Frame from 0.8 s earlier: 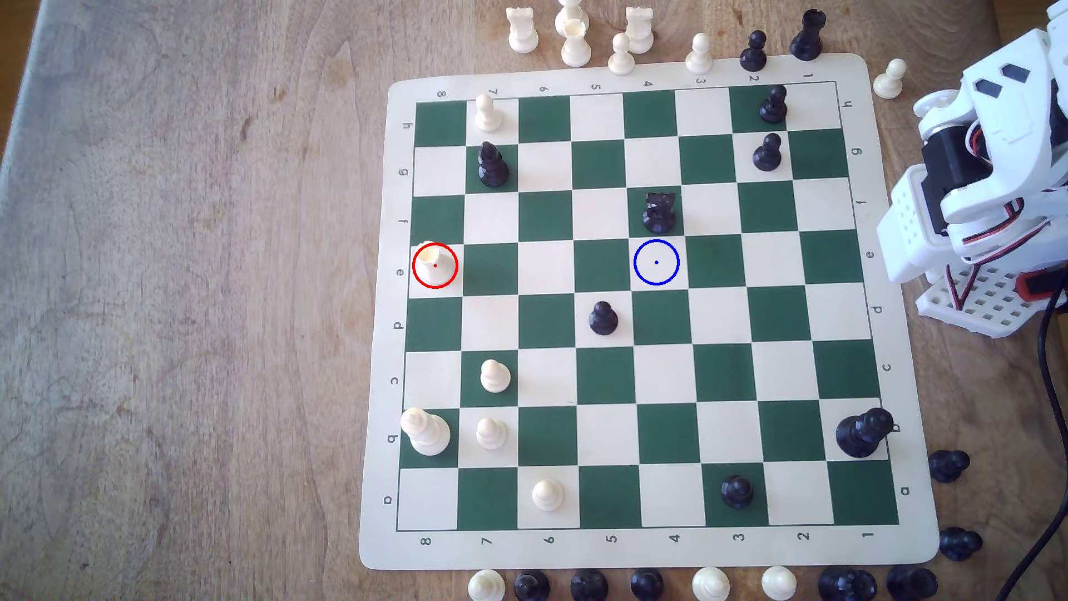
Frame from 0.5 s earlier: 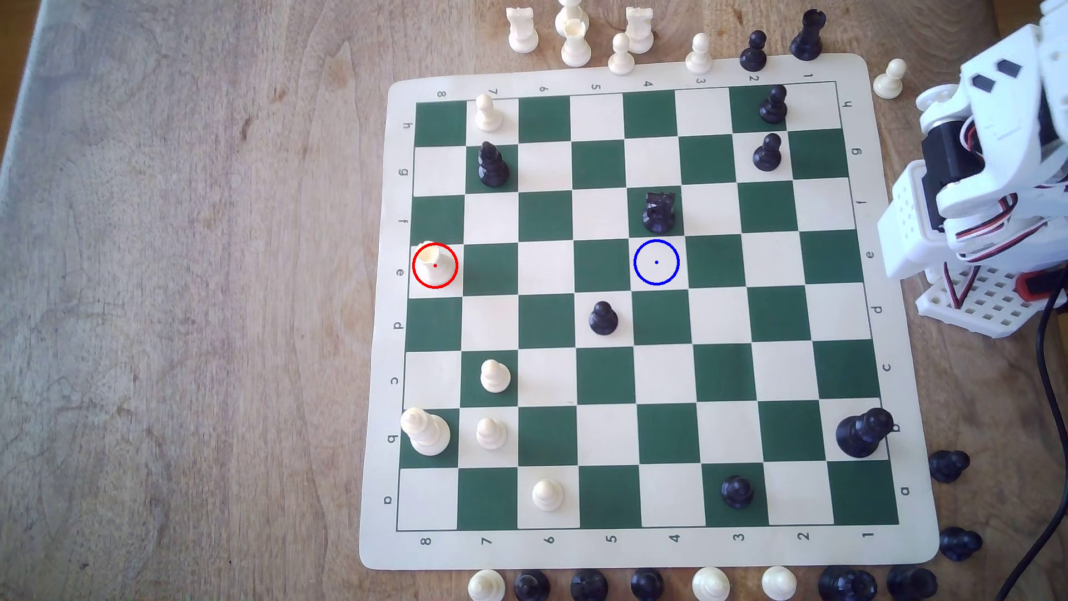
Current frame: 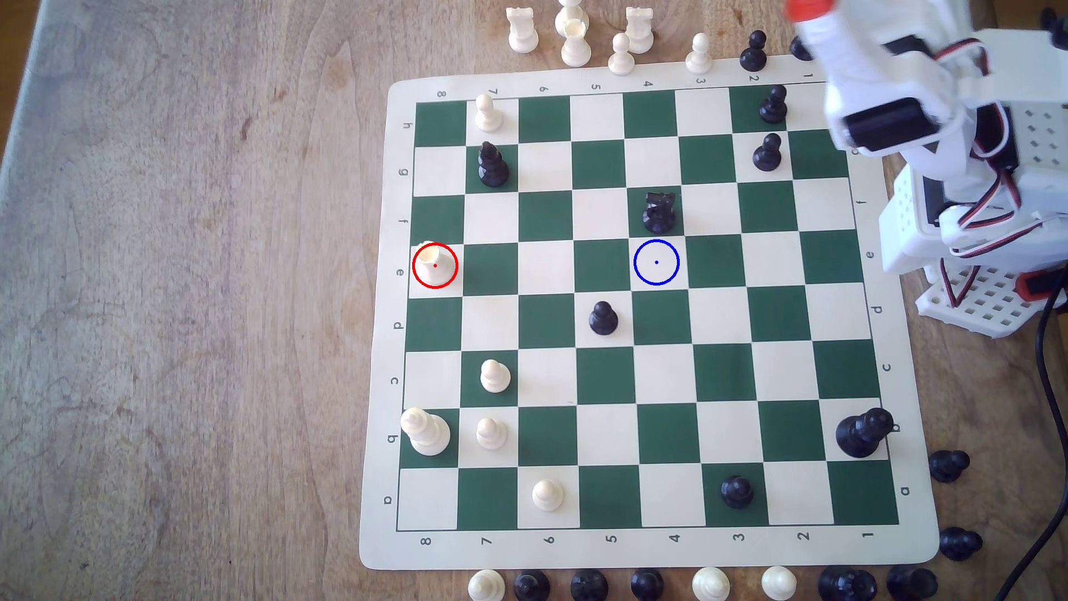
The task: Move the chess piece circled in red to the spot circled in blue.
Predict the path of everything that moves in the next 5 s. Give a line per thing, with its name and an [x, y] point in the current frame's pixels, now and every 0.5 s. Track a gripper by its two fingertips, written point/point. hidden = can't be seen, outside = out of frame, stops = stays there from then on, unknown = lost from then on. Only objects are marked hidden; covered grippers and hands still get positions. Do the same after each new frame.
white chess piece: [434, 262] [434, 262] [434, 262] [434, 262] [434, 262] [434, 262] [434, 262] [434, 262] [434, 262] [434, 255] [502, 245]
gripper: [761, 2]/[761, 2] [623, 135]/[623, 134] [545, 225]/[544, 217] [464, 232]/[465, 207] [415, 257]/[418, 225] [421, 259]/[425, 231] [420, 267]/[423, 243] [416, 268]/[418, 250] [415, 271]/[417, 257] [417, 260]/[419, 246] [486, 253]/[486, 238]

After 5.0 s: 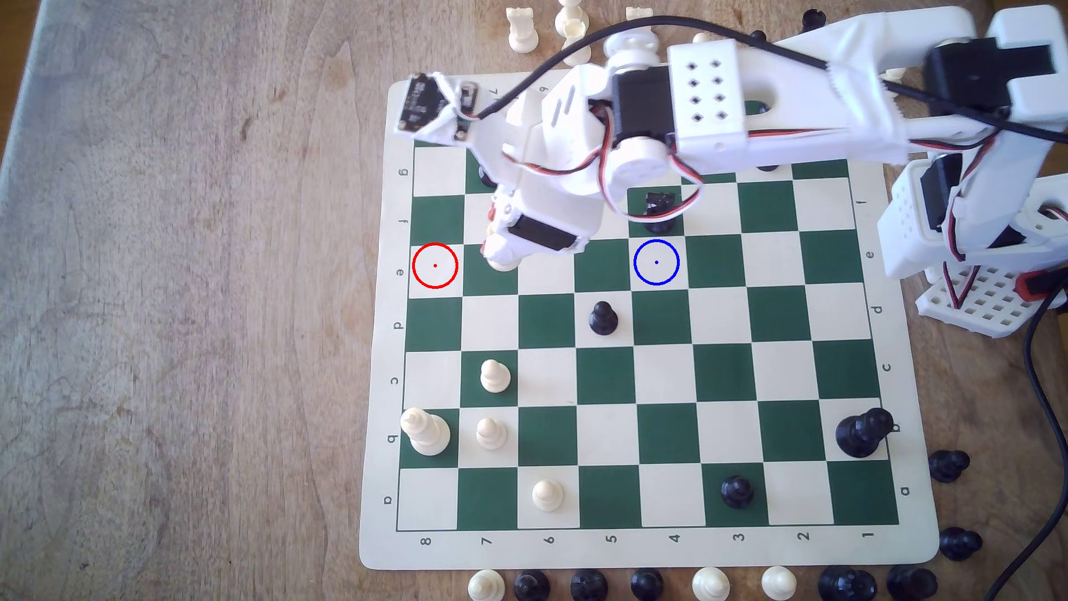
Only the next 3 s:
white chess piece: [502, 245] [563, 251] [623, 256] [659, 259] stops
gripper: [486, 253]/[486, 238] [586, 254]/[585, 240] [640, 271]/[638, 257] [639, 261]/[638, 247] [640, 262]/[639, 248] [637, 262]/[636, 245] [651, 256]/[649, 226]

